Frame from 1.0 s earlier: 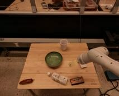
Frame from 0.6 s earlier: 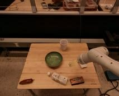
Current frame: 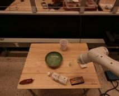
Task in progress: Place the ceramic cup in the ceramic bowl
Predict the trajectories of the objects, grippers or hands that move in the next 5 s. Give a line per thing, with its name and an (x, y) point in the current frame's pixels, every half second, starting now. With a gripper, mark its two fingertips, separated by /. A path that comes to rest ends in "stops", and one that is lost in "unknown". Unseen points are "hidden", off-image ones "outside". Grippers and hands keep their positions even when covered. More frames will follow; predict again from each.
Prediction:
robot's right gripper: (79, 58)/(70, 65) (79, 58)/(70, 65) (79, 58)/(70, 65) (79, 58)/(70, 65) (78, 51)/(69, 57) (79, 44)/(70, 49) (80, 45)/(70, 49) (81, 45)/(71, 46) (79, 42)/(69, 42) (76, 42)/(67, 42) (75, 41)/(66, 41)

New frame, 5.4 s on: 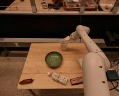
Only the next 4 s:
translucent white cup: (64, 45) (64, 44) (64, 43) (64, 42) (60, 42) (56, 43) (54, 48) (53, 53) (55, 57)
robot's right gripper: (73, 41)/(64, 41) (68, 44)/(64, 44) (68, 45)/(67, 45) (68, 42)/(67, 42) (63, 40)/(62, 40) (59, 43)/(59, 43) (58, 47)/(55, 47) (58, 51)/(52, 53) (60, 54)/(53, 56)

